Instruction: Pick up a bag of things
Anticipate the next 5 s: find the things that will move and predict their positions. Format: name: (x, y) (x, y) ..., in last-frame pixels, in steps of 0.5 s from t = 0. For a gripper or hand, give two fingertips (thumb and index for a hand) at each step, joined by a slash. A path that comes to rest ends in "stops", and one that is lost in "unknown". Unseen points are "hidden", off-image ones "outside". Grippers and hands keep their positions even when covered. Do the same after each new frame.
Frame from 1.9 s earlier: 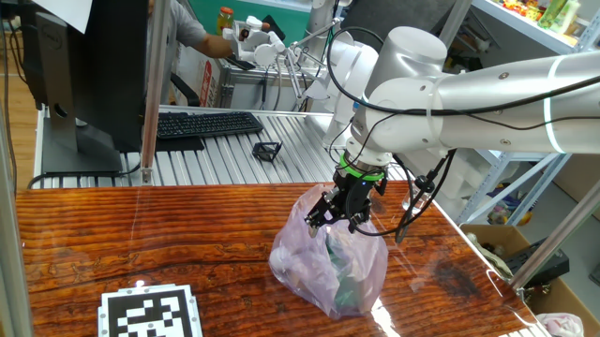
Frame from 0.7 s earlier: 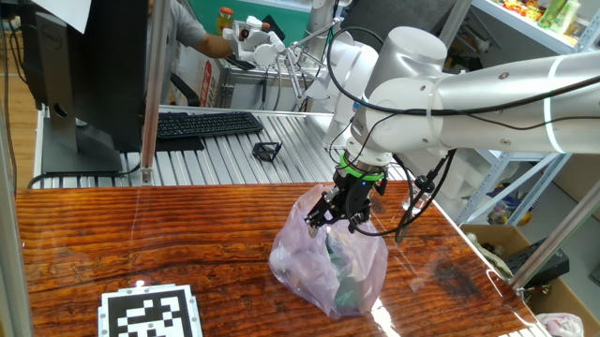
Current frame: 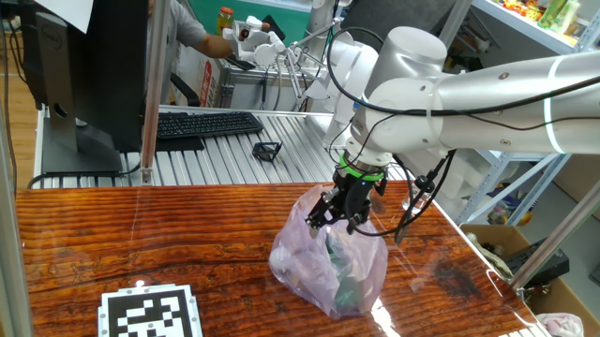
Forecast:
gripper: (311, 237)/(348, 233) (319, 239)/(337, 237) (326, 240)/(331, 239) (328, 239)/(328, 239) (329, 239)/(329, 239) (330, 234)/(330, 234) (331, 233)/(331, 233) (331, 233)/(331, 233) (326, 234)/(335, 233) (311, 229)/(342, 226) (302, 228)/(338, 225)

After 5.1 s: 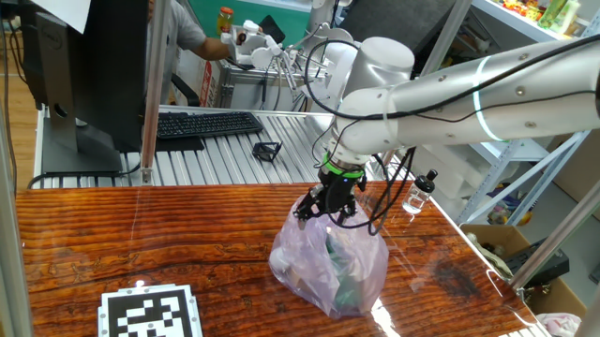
hand on the right: (236, 38)/(243, 37) (232, 39)/(239, 37) (232, 40)/(238, 38) (234, 42)/(241, 40) (238, 43)/(244, 41) (239, 44)/(246, 42) (242, 46)/(248, 44) (245, 48)/(251, 46) stops
gripper: (298, 229)/(335, 226) (288, 229)/(326, 224) (288, 231)/(325, 223) (294, 233)/(330, 223) (299, 234)/(334, 223) (302, 234)/(336, 223) (309, 237)/(342, 226) (314, 239)/(347, 230) (314, 244)/(346, 236) (313, 244)/(344, 237) (316, 245)/(341, 238)

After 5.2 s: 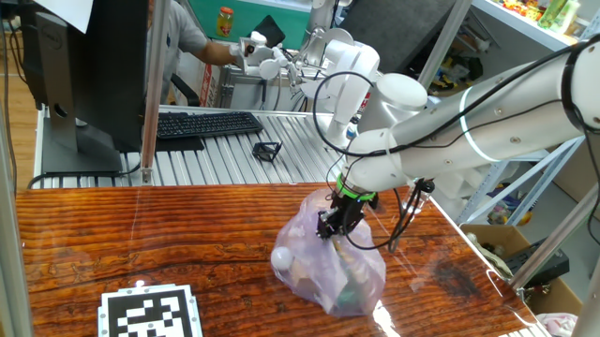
purple plastic bag of items: (329, 256) (328, 256) (328, 254) (327, 251) (327, 248) (328, 244) (328, 240) (326, 239) (323, 239) stops
hand on the right: (245, 50)/(251, 50) (245, 48)/(251, 48) (245, 46)/(252, 46) (245, 43)/(252, 42) (245, 41)/(252, 40) (245, 37)/(253, 36) (246, 33)/(253, 32) (246, 30)/(253, 29) stops
gripper: (318, 245)/(338, 239) (324, 242)/(333, 240) (324, 240)/(333, 238) (327, 235)/(335, 233) (327, 230)/(336, 227) (328, 224)/(337, 222) (331, 219)/(339, 217) (333, 216)/(341, 213) (337, 211)/(341, 210) (339, 208)/(339, 208) (336, 211)/(336, 211)

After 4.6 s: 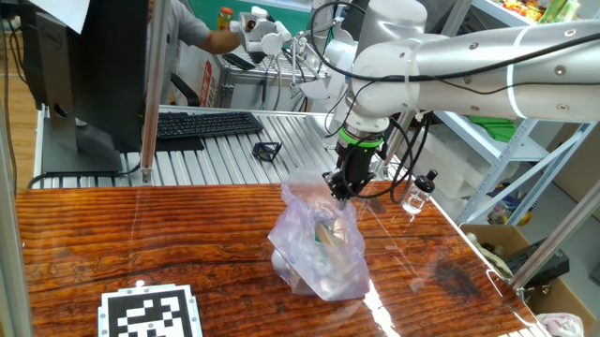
hand on the right: (246, 25)/(253, 24) (243, 28)/(251, 27) (240, 31)/(247, 29) (237, 33)/(244, 31) (234, 36)/(241, 36) (234, 38)/(241, 37) (234, 39)/(240, 38) (233, 40)/(240, 39) stops
gripper: (339, 209)/(339, 209) (333, 213)/(334, 212) (323, 220)/(331, 219) (307, 221)/(331, 221) (295, 223)/(333, 223) (291, 228)/(329, 228) (290, 231)/(327, 230) (292, 232)/(328, 230) (295, 236)/(330, 232) (300, 238)/(327, 234) (306, 239)/(318, 237)

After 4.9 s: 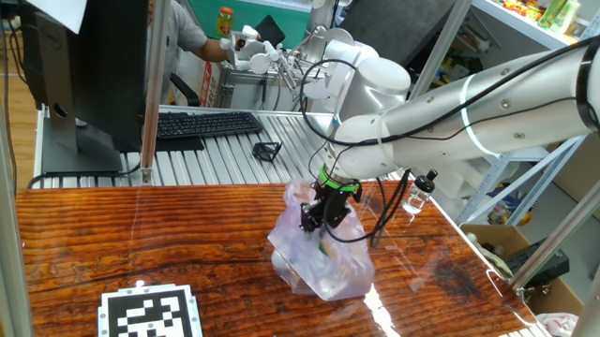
purple plastic bag of items: (321, 244) (319, 244) (319, 244) (319, 244) (319, 243) (318, 241) (317, 239) (317, 237) (318, 235) (320, 233) (322, 230)
hand on the right: (236, 43)/(243, 43) (236, 42)/(243, 42) (237, 41)/(243, 41) (238, 39)/(244, 38) (239, 36)/(246, 35) (240, 31)/(248, 30) (241, 27)/(249, 26) (242, 23)/(250, 22) (243, 19)/(251, 18) (244, 17)/(252, 15) (245, 14)/(253, 12)
gripper: (303, 239)/(321, 236) (312, 238)/(313, 238) (314, 235)/(314, 235) (317, 231)/(317, 231) (321, 226)/(321, 226) (325, 221)/(325, 221) (328, 215)/(328, 215) (333, 207)/(333, 207) (337, 201)/(337, 201) (340, 195)/(340, 195) (343, 190)/(343, 190)

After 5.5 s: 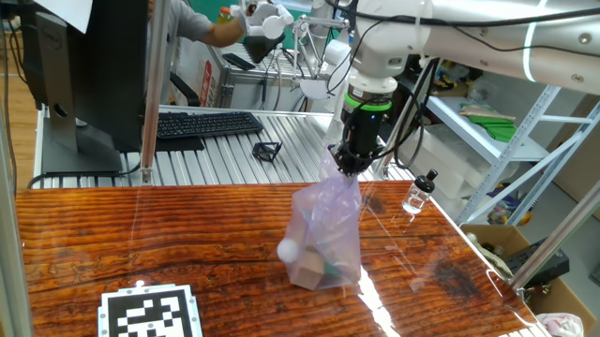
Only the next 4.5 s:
purple plastic bag of items: (324, 226) (327, 222) (331, 221) (335, 223) (339, 227) (343, 231) (347, 237) stops
hand on the left: outside outside outside outside outside outside outside outside (200, 93)/(210, 94) (218, 105)/(233, 111)
gripper: (347, 185)/(347, 185) (350, 181)/(350, 181) (354, 176)/(354, 176) (358, 174)/(358, 174) (363, 175)/(363, 175) (369, 178)/(369, 178) (373, 180)/(373, 180) stops

